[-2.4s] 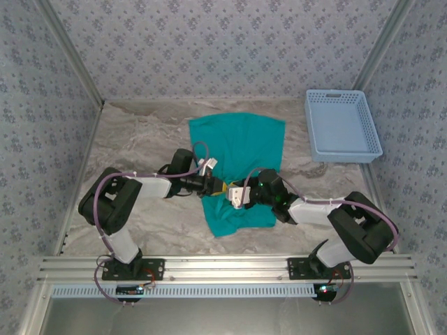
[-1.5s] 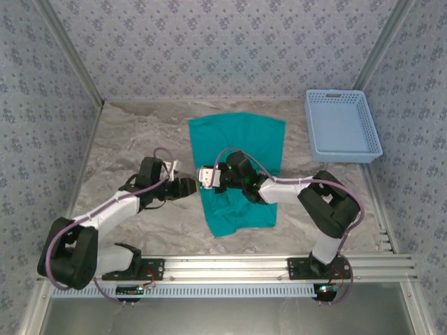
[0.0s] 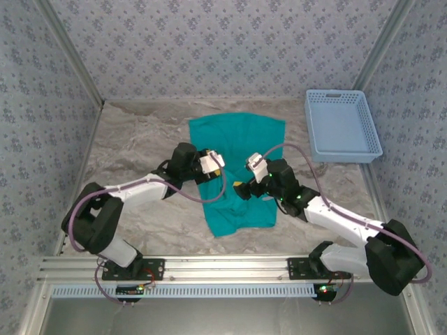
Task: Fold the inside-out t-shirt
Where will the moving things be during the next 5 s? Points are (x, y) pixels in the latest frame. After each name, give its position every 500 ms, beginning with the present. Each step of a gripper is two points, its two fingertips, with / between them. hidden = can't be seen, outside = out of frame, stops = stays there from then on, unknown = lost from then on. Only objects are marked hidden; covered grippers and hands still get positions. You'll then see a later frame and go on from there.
robot's left gripper: (212, 156)/(218, 170) (204, 152)/(211, 166) (214, 159)/(217, 174) (214, 154)/(217, 167) (202, 145)/(209, 155) (191, 151)/(200, 151) (198, 163)/(207, 162) (200, 166)/(208, 164) (200, 174)/(207, 171) (205, 185)/(210, 184) (190, 179)/(197, 178)
robot's right gripper: (236, 182)/(255, 166) (229, 191)/(245, 172) (247, 175)/(269, 162) (262, 177)/(286, 166) (234, 204)/(246, 181) (210, 195)/(207, 181) (208, 193)/(208, 193) (197, 197)/(196, 197) (212, 193)/(211, 182) (229, 180)/(233, 168) (230, 179)/(235, 167)

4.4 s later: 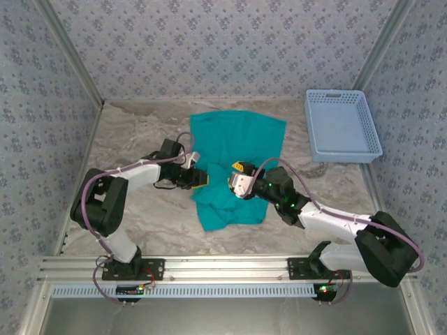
robot's left gripper: (204, 185)/(209, 183) (196, 182)/(203, 182) (192, 184)/(199, 184) (200, 197)/(202, 197) (187, 197)/(187, 197) (187, 203)/(192, 202) (199, 191)/(204, 191) (202, 193)/(204, 192) (188, 185)/(190, 185) (186, 192)/(194, 191) (187, 191)/(196, 190)
robot's right gripper: (229, 179)/(233, 166) (230, 180)/(234, 167) (233, 179)/(238, 166) (234, 182)/(239, 169) (235, 183)/(240, 170) (228, 187)/(232, 173) (227, 188)/(231, 173) (228, 188)/(232, 173) (229, 187)/(233, 172) (229, 188)/(235, 170) (242, 164)/(263, 153)

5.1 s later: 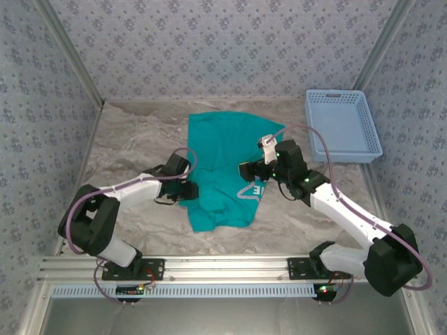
teal t-shirt: (230, 166) (230, 166) (230, 166) (230, 162) (232, 153) (233, 150) (227, 127) (223, 142) (217, 112) (220, 95) (225, 133)
robot's left gripper: (186, 195)/(195, 194) (226, 187)/(240, 200) (245, 210)/(253, 222) (249, 196)/(249, 196) (249, 154)/(249, 154) (242, 148)/(242, 148) (196, 82)/(196, 81) (181, 77)/(181, 77) (182, 40)/(182, 40) (185, 47)/(185, 47) (167, 189)/(176, 181)
robot's right gripper: (242, 166)/(263, 158) (270, 184)/(288, 195) (292, 175)/(306, 192) (285, 177)/(299, 191) (241, 206)/(257, 203) (236, 196)/(237, 196) (263, 118)/(263, 118) (275, 92)/(275, 91) (268, 37)/(268, 37) (267, 48)/(267, 48) (250, 192)/(259, 181)

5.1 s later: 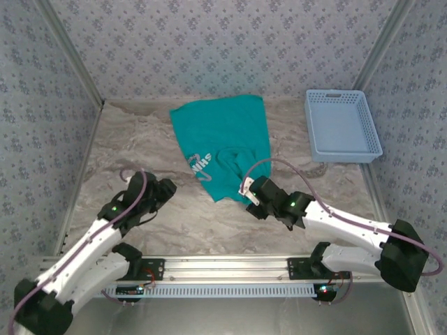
teal t-shirt: (226, 142) (224, 148) (222, 154) (222, 158) (221, 160) (222, 162) (226, 169) (226, 169) (226, 169) (227, 170) (232, 178)
robot's left gripper: (164, 194)/(172, 186) (156, 173)/(167, 166) (158, 174)/(168, 167) (181, 171)/(191, 167) (214, 173)/(225, 171) (221, 183)/(222, 183) (217, 199)/(217, 199) (212, 199)/(221, 200) (222, 189)/(231, 191) (222, 193)/(226, 194) (219, 191)/(222, 192)
robot's right gripper: (251, 204)/(260, 192) (218, 187)/(227, 177) (203, 209)/(205, 206) (205, 194)/(213, 187) (236, 176)/(237, 176) (250, 179)/(250, 179) (261, 178)/(261, 178) (248, 183)/(256, 179) (237, 191)/(244, 188) (241, 188)/(241, 188) (246, 191)/(246, 191)

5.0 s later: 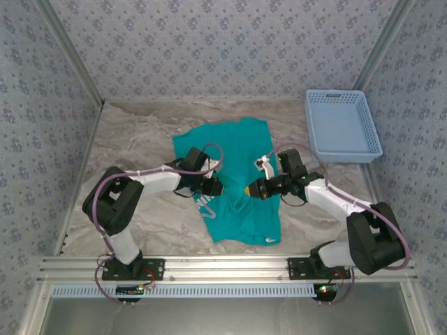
robot's left gripper: (220, 191)/(222, 192) (233, 190)/(240, 193) (242, 199)/(243, 199) (236, 199)/(243, 201) (232, 197)/(232, 197) (229, 200)/(231, 200) (237, 188)/(240, 189) (235, 193)/(235, 193) (236, 191)/(237, 191) (231, 191)/(231, 191) (230, 192)/(231, 192)
robot's right gripper: (246, 191)/(246, 191) (246, 191)/(247, 191) (251, 199)/(257, 196) (250, 193)/(251, 193) (254, 189)/(255, 189) (244, 197)/(249, 194) (243, 214)/(243, 214) (246, 201)/(253, 199) (241, 197)/(247, 194) (241, 196)/(249, 192) (244, 198)/(245, 198)

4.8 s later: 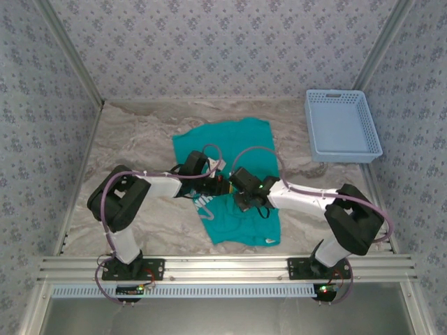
robot's left gripper: (232, 191)/(232, 191) (226, 192)/(226, 192) (226, 192)/(232, 192) (233, 194)/(242, 199) (233, 190)/(241, 201) (242, 191)/(249, 204) (242, 196)/(242, 197) (230, 192)/(230, 192) (204, 201)/(212, 205) (207, 193)/(222, 211) (216, 192)/(216, 193)
robot's right gripper: (243, 198)/(245, 197) (245, 182)/(246, 182) (270, 201)/(271, 201) (265, 196)/(275, 195) (263, 199)/(267, 199) (262, 197)/(267, 196) (261, 205)/(261, 205) (255, 200)/(255, 200) (235, 203)/(235, 203) (232, 195)/(232, 194) (235, 193)/(236, 192)

